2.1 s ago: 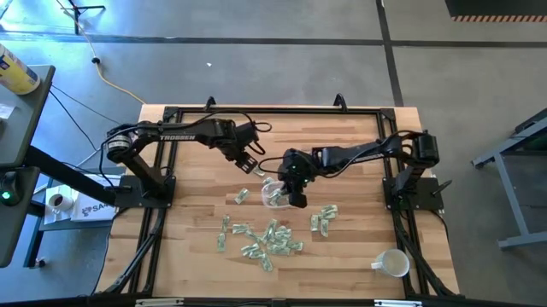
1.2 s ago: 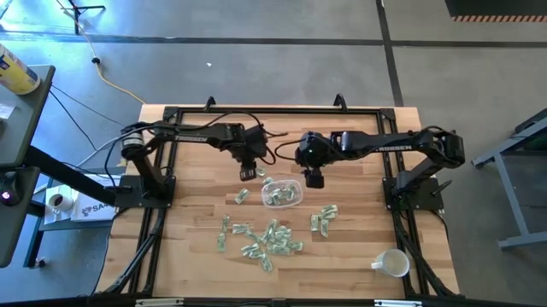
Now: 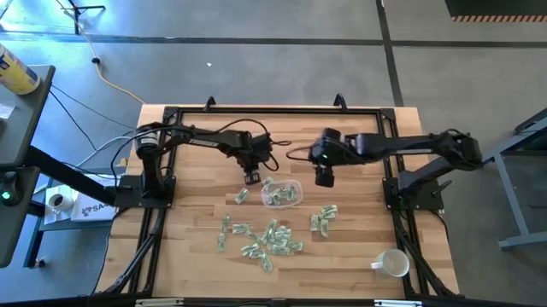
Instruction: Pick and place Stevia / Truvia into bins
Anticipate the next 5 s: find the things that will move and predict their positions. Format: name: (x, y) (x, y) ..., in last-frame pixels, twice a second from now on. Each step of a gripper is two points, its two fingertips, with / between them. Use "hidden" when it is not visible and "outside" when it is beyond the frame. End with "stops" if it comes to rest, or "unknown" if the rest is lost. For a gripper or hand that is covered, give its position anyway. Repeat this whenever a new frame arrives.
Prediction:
robot's left gripper: (255, 168)/(255, 169) (278, 193)/(278, 193) (279, 188)/(282, 194) (237, 191)/(243, 200) (234, 194)/(240, 200) (237, 193)/(240, 196) (256, 190)/(256, 191) (276, 192)/(276, 192) (272, 187)/(277, 195) (257, 161)/(262, 165) (261, 175)/(268, 183)
robot's right gripper: (314, 167)/(316, 152) (330, 186)/(335, 173) (331, 198)/(334, 183) (331, 192)/(334, 177) (331, 183)/(334, 169) (331, 176)/(335, 162) (329, 175)/(335, 162) (335, 188)/(340, 175) (339, 187)/(344, 173) (339, 180)/(345, 167) (339, 179)/(346, 166)

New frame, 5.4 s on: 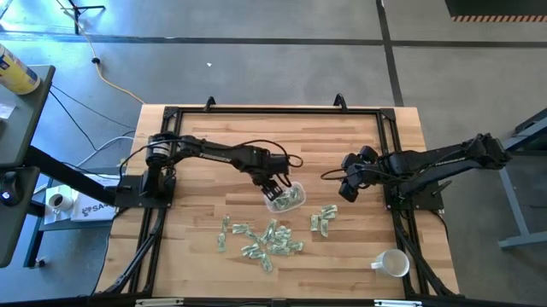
clear plastic tub: (285, 197) (285, 197) (285, 197) (285, 197) (284, 196) (279, 190) (276, 184) stops
green sweetener packet 1: (281, 198) (281, 198) (281, 198) (281, 198) hidden hidden hidden hidden hidden (273, 182) (273, 182)
green sweetener packet 2: (282, 200) (282, 200) (282, 200) (282, 200) hidden hidden hidden hidden hidden (272, 185) (272, 185)
robot's left gripper: (262, 179)/(269, 187) (262, 180)/(268, 188) (263, 175)/(264, 176) (280, 185)/(280, 185) (280, 198)/(280, 200) (271, 176)/(275, 183) (271, 177)/(274, 184) (261, 169)/(265, 176) (256, 168)/(260, 175) (250, 162)/(254, 169) (248, 161)/(253, 168)
robot's right gripper: (339, 178)/(346, 166) (340, 178)/(347, 166) (340, 176)/(348, 163) (339, 177)/(345, 164) (335, 195)/(337, 180) (331, 212)/(331, 197) (329, 212)/(328, 198) (327, 216)/(326, 206) (326, 209)/(325, 202) (326, 211)/(326, 205) (322, 198)/(322, 198)

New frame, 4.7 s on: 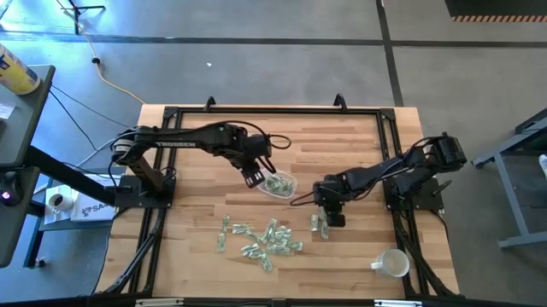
green sweetener packet 4: hidden (313, 195) (293, 179) (285, 183) stops
robot's left gripper: (249, 161)/(254, 169) (247, 160)/(252, 167) (234, 162)/(240, 169) (235, 183)/(239, 188) (215, 210)/(222, 213) (215, 220)/(227, 223) (219, 214)/(225, 217) (234, 208)/(234, 209) (263, 170)/(263, 170) (270, 169)/(275, 173) (225, 202)/(235, 208)
robot's right gripper: (326, 207)/(326, 205) (315, 188)/(315, 188) (285, 179)/(285, 179) (289, 176)/(290, 171) (306, 178)/(308, 165) (308, 183)/(310, 168) (312, 182)/(314, 167) (316, 168)/(320, 153) (320, 161)/(326, 145) stops

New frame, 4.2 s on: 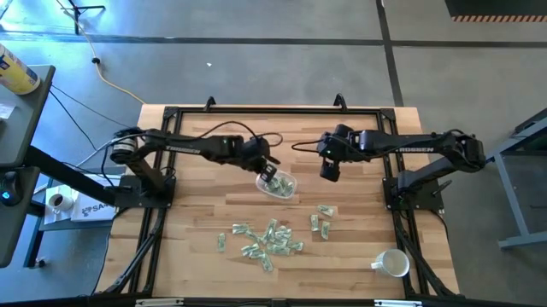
green sweetener packet 7: (221, 242) hidden hidden hidden hidden hidden hidden hidden hidden hidden (277, 181)
robot's left gripper: (267, 166)/(267, 167) (252, 176)/(261, 184) (216, 225)/(226, 229) (212, 236)/(225, 239) (214, 235)/(225, 238) (213, 237)/(221, 239) (226, 211)/(226, 211) (254, 181)/(255, 182) (272, 171)/(272, 171) (269, 171)/(274, 177) (258, 176)/(264, 183)
robot's right gripper: (323, 161)/(329, 146) (322, 162)/(327, 147) (318, 163)/(323, 147) (319, 169)/(323, 153) (322, 169)/(325, 153) (322, 169)/(326, 153) (323, 160)/(329, 144) (331, 158)/(339, 143) (331, 159)/(340, 145) (330, 181)/(333, 164) (331, 214)/(331, 198)

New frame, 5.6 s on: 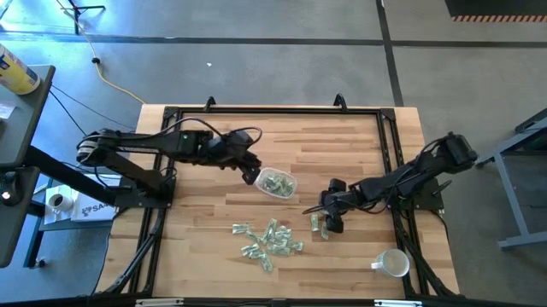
green sweetener packet 5: (326, 211) (326, 206) (304, 192) (287, 180) (285, 178) (282, 179) (274, 181) hidden hidden (277, 181) (277, 181)
robot's left gripper: (256, 157)/(261, 162) (246, 158)/(251, 163) (225, 157)/(230, 162) (220, 164)/(224, 167) (221, 163)/(225, 165) (229, 162)/(232, 165) (239, 170)/(242, 172) (232, 179)/(235, 182) (230, 209)/(231, 214) stops
robot's right gripper: (321, 217)/(323, 202) (328, 205)/(329, 201) (299, 174)/(299, 173) (285, 174)/(285, 174) (283, 173)/(283, 173) (278, 176)/(278, 176) (271, 184)/(271, 183) (271, 180)/(272, 173) (277, 183)/(278, 169) stops

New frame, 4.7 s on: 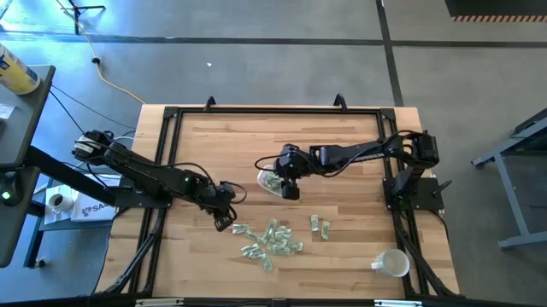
robot's left gripper: (228, 212)/(230, 216) (228, 212)/(230, 216) (228, 213)/(230, 217) (233, 220)/(234, 225) (238, 228)/(239, 233) (238, 222)/(240, 234) (239, 223)/(239, 230) (245, 215)/(245, 215) (266, 189)/(266, 189) (274, 182)/(274, 184) (272, 172)/(274, 182)
robot's right gripper: (276, 184)/(276, 170) (274, 181)/(275, 167) (274, 181)/(275, 167) (288, 186)/(288, 172) (308, 192)/(309, 178) (316, 191)/(319, 177) (317, 188)/(319, 174) (320, 191)/(323, 176) (327, 183)/(332, 170) (329, 189)/(334, 176) (323, 193)/(327, 179)

